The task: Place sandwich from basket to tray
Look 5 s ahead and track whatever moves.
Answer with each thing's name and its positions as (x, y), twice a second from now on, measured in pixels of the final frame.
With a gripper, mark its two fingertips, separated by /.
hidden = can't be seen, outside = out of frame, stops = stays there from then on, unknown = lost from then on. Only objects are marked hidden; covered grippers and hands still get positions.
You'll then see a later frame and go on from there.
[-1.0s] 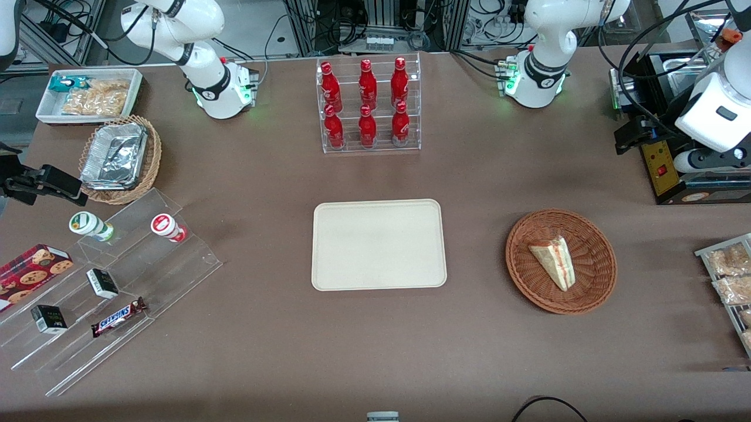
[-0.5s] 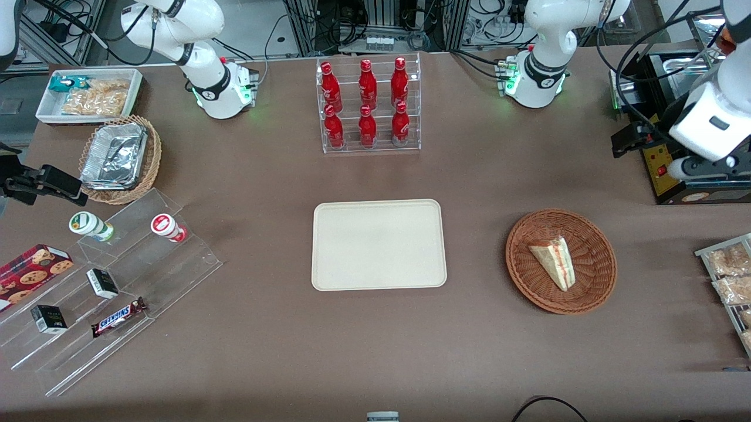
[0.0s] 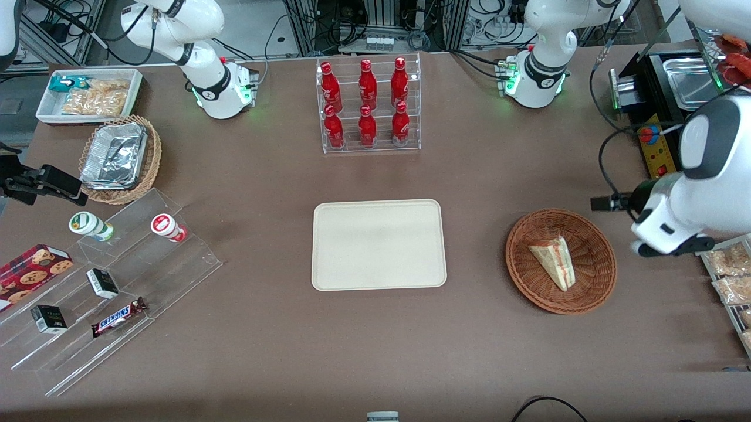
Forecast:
wrapped triangular sandwich: (555, 261) (555, 261) (555, 261) (555, 261) (506, 265) (451, 265) (395, 251) (384, 247) (378, 245) stops
gripper: (595, 203)/(636, 198) (559, 248)/(590, 232) (545, 248)/(573, 232) (543, 252)/(560, 242) (533, 262)/(539, 258) (439, 240)/(444, 239) (388, 232)/(394, 232) (375, 229)/(385, 228) (364, 238)/(396, 235) (397, 236)/(435, 228) (500, 217)/(544, 210)

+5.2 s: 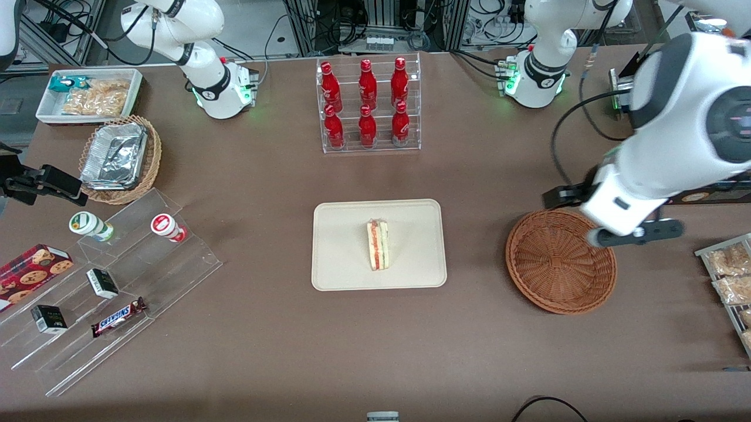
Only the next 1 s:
gripper: (548, 207)/(594, 200) (613, 183)/(661, 175) (614, 147)/(664, 138)

